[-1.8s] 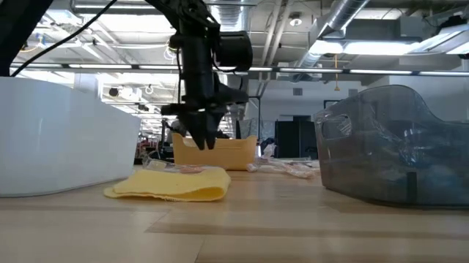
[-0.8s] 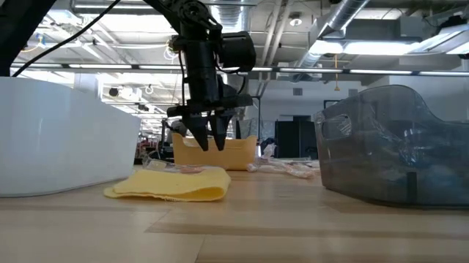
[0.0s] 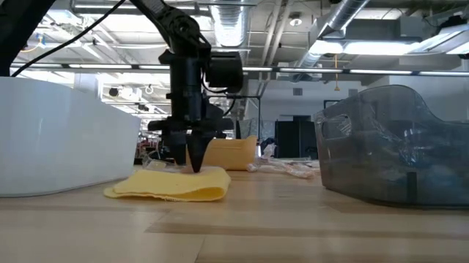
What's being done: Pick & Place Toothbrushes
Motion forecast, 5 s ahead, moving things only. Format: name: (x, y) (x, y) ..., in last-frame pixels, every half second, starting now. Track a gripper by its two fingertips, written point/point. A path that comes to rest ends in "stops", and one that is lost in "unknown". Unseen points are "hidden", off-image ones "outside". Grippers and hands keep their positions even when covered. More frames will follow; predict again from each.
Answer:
wrapped orange toothbrush: (182, 168) (184, 169) (190, 144) (206, 84) hidden hidden hidden hidden hidden hidden hidden
robot's left gripper: (183, 169)/(196, 171) (184, 176)/(190, 176) (196, 149)/(197, 149) (208, 103)/(209, 102) outside outside outside outside outside outside outside

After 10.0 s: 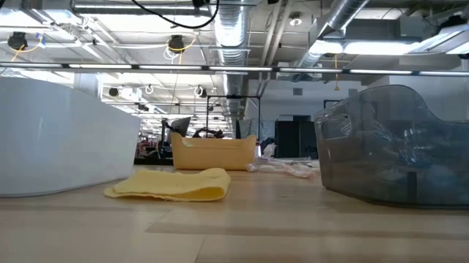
wrapped orange toothbrush: hidden hidden hidden hidden hidden (90, 14) (70, 58) (68, 53) (71, 36) (65, 42) (45, 53)
robot's left gripper: outside outside outside outside (169, 2)/(170, 1) (112, 34)/(113, 33) (80, 79)/(81, 78) (83, 79)/(84, 78) (104, 60)/(105, 60) (98, 70)/(99, 69) (84, 85)/(85, 85)

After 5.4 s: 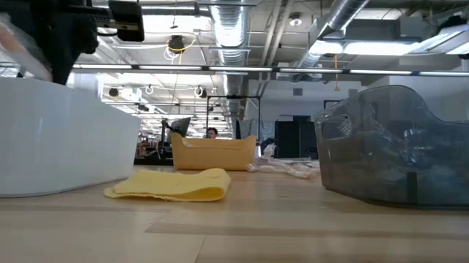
wrapped orange toothbrush: (31, 61) (44, 85) hidden hidden hidden hidden hidden hidden hidden hidden hidden
robot's left gripper: (54, 90)/(55, 90) (53, 111)/(55, 111) (63, 126)/(66, 126) (47, 136)/(56, 137) (37, 135)/(65, 138) (39, 113)/(70, 115) (163, 58)/(174, 49) (196, 54)/(205, 45) (216, 54)/(222, 44) (213, 61)/(219, 51) (213, 61)/(219, 51)
robot's right gripper: outside outside outside outside outside outside outside/(351, 1) outside/(320, 18) (334, 37)/(347, 47) (355, 58)/(358, 60) (384, 106)/(387, 103)

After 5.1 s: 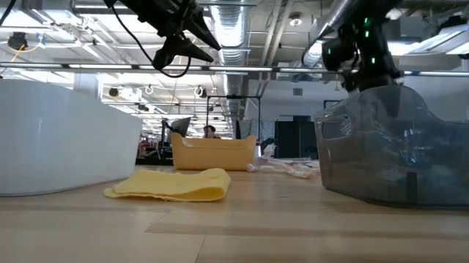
wrapped pink toothbrush: (281, 169) (281, 169) (281, 169) (278, 169) (274, 169) stops
robot's left gripper: (213, 61)/(219, 51) (214, 59)/(220, 48) (215, 58)/(221, 48) (216, 57)/(221, 46) (216, 56)/(222, 45) (217, 52)/(222, 41) stops
robot's right gripper: (394, 116)/(395, 115) (402, 148)/(402, 148) (410, 169)/(410, 169) (401, 178)/(401, 178) (322, 159)/(322, 159) (302, 119)/(302, 119) (341, 102)/(342, 102) (357, 139)/(361, 143) (360, 165)/(366, 167) (369, 178)/(373, 178) (378, 184)/(378, 184)

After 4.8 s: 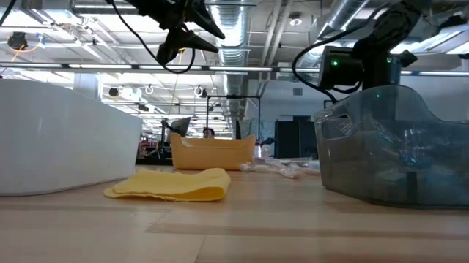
wrapped blue toothbrush: (355, 169) (359, 157) (370, 103) (399, 91) (423, 139) (418, 173) (414, 177) stops
robot's right gripper: (372, 181)/(374, 181) (375, 160)/(375, 160) (349, 87)/(350, 88) (404, 87)/(404, 88) (420, 136)/(420, 136) (428, 178)/(427, 177) (426, 172)/(417, 169) (409, 99)/(387, 105) (333, 47)/(332, 57) (364, 88)/(360, 90) (375, 116)/(359, 113)

